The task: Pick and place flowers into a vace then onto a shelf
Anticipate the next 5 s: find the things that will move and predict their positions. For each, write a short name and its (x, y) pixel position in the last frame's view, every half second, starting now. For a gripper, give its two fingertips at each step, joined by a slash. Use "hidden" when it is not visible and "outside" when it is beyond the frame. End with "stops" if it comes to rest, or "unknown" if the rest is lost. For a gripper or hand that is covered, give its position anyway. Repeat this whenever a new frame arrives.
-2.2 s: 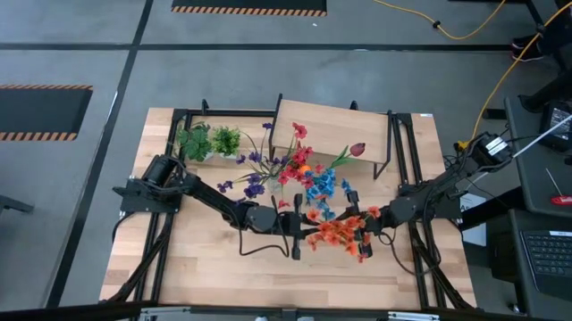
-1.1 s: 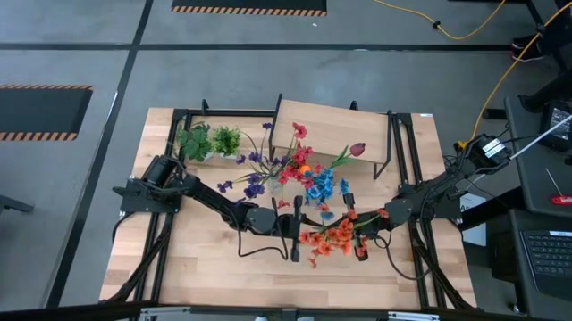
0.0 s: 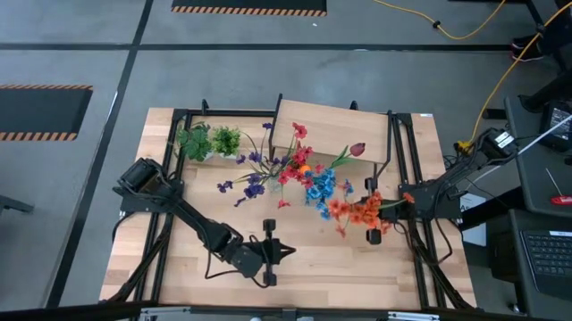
orange flower bunch: (364, 210) (357, 195) (347, 181) (341, 177) (336, 178) (333, 178) stops
robot's right gripper: (343, 210)/(343, 210) (340, 196)/(340, 195) (334, 182)/(334, 181) (332, 178)/(332, 178) (327, 183)/(327, 183) (323, 182)/(324, 180) (323, 188)/(324, 179) (329, 192)/(330, 181) (336, 201)/(336, 189) (335, 199)/(337, 183) (330, 199)/(332, 183)

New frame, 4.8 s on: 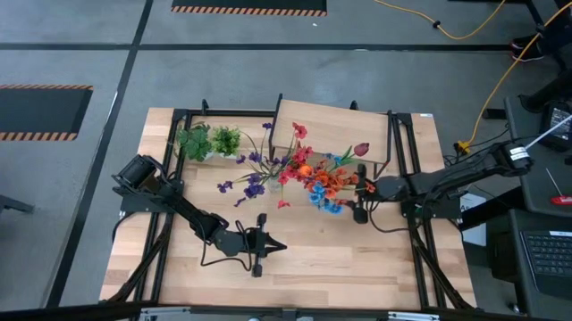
orange flower bunch: (333, 183) (333, 182) (331, 182) (327, 181) (328, 181) (330, 179) (330, 179) (341, 177) (359, 172) (379, 161) (396, 132)
blue glass vase: (316, 188) (316, 188) (316, 188) (316, 188) (316, 188) (317, 187) (318, 187) (326, 186) (340, 184) (352, 177) (366, 146)
blue flower bunch: (324, 187) (325, 186) (325, 185) (322, 185) (322, 185) (325, 184) (326, 184) (333, 181) (346, 177) (359, 167) (376, 136)
dark pink tulip: (343, 161) (343, 160) (342, 160) (341, 161) (340, 159) (339, 156) (339, 156) (345, 152) (357, 145) (374, 134) (404, 103)
robot's right gripper: (334, 200)/(336, 184) (324, 192)/(327, 177) (319, 191)/(322, 177) (310, 192)/(314, 177) (312, 192)/(315, 177) (314, 192)/(317, 177) (315, 189)/(317, 181) (323, 189)/(325, 181) (337, 185)/(339, 177) (349, 176)/(351, 168) (363, 144)/(367, 137)

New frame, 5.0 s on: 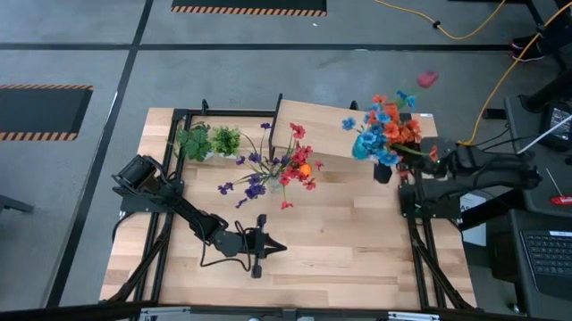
orange flower bunch: (396, 132) (391, 119) (381, 105) stops
blue glass vase: (366, 146) (367, 136) (365, 128) stops
blue flower bunch: (376, 136) (371, 121) (364, 103) stops
dark pink tulip: (404, 103) (412, 99) (402, 88) (400, 88) (397, 88) stops
robot's right gripper: (363, 144)/(367, 137) (365, 133)/(370, 126) (362, 121)/(367, 115) (361, 122)/(367, 116) (360, 123)/(366, 116) (361, 127)/(370, 117) (364, 128)/(373, 117) (377, 131)/(387, 120) (389, 142)/(397, 131) (388, 157)/(388, 156) (373, 164)/(373, 164)

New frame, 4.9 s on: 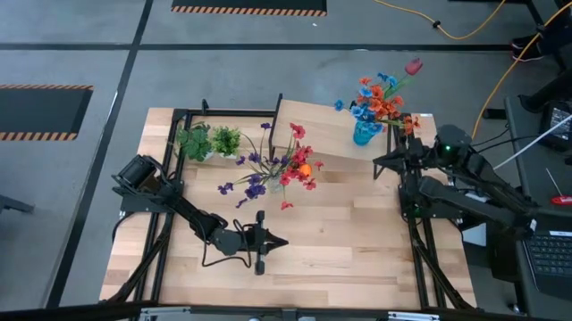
purple flower bunch: (256, 171) (256, 171) (256, 171) (256, 171) (256, 171) (256, 171) (256, 171) (256, 171) (257, 169) (253, 165) (247, 161)
robot's left gripper: (289, 243)/(289, 243) (289, 239)/(289, 239) (273, 227)/(273, 227) (263, 221)/(263, 221) (262, 212)/(266, 221) (256, 195)/(266, 207) (263, 189)/(272, 200) (267, 177)/(277, 187) (270, 170)/(281, 179) (273, 171)/(280, 177) (280, 179)/(284, 185)
robot's right gripper: (373, 161)/(373, 161) (363, 173)/(363, 173) (351, 188)/(351, 188) (335, 211)/(335, 211) (327, 218)/(327, 218) (319, 225)/(319, 225) stops

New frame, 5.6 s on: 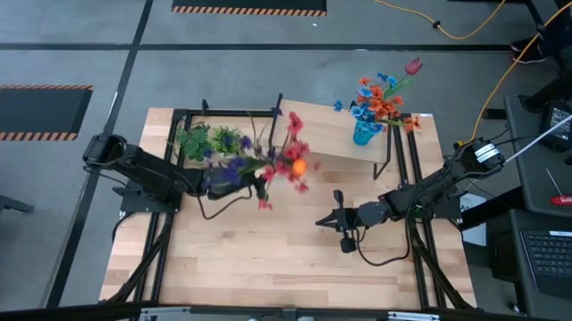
clear glass vase: (263, 174) (275, 148) (289, 127) (294, 123) stops
purple flower bunch: (240, 156) (249, 127) (265, 101) (275, 94) stops
red flower bunch: (287, 163) (297, 129) (311, 102) (318, 95) (323, 92) stops
robot's left gripper: (276, 163)/(279, 169) (284, 136)/(288, 142) (293, 117)/(298, 123) (298, 110)/(302, 115) (298, 109)/(302, 114) (296, 107)/(304, 117) (292, 111)/(299, 122) (279, 125)/(285, 136) (265, 155)/(268, 161) (245, 176)/(245, 176) (237, 176)/(237, 176)
robot's right gripper: (316, 224)/(316, 224) (315, 220)/(315, 220) (315, 220)/(315, 220) (315, 220)/(315, 220) (315, 220)/(315, 220) (315, 220)/(315, 220) (315, 220)/(315, 220) (316, 220)/(316, 220) (318, 215)/(318, 214) (335, 194)/(335, 194) (342, 190)/(342, 190)

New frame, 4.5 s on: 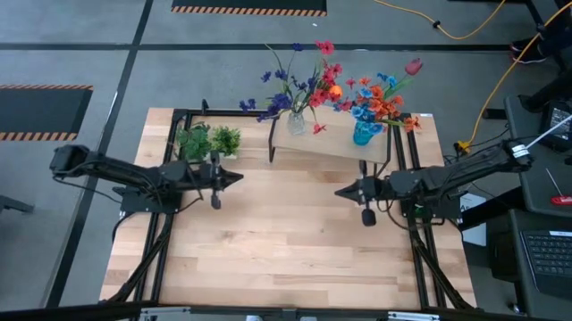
robot's left gripper: (245, 176)/(245, 176) (237, 176)/(237, 176) (230, 172)/(230, 172) (226, 169)/(226, 169) (226, 164)/(226, 164) stops
robot's right gripper: (335, 194)/(335, 194) (342, 190)/(342, 190) (352, 190)/(352, 190) (364, 190)/(364, 190) (364, 192)/(364, 192) stops

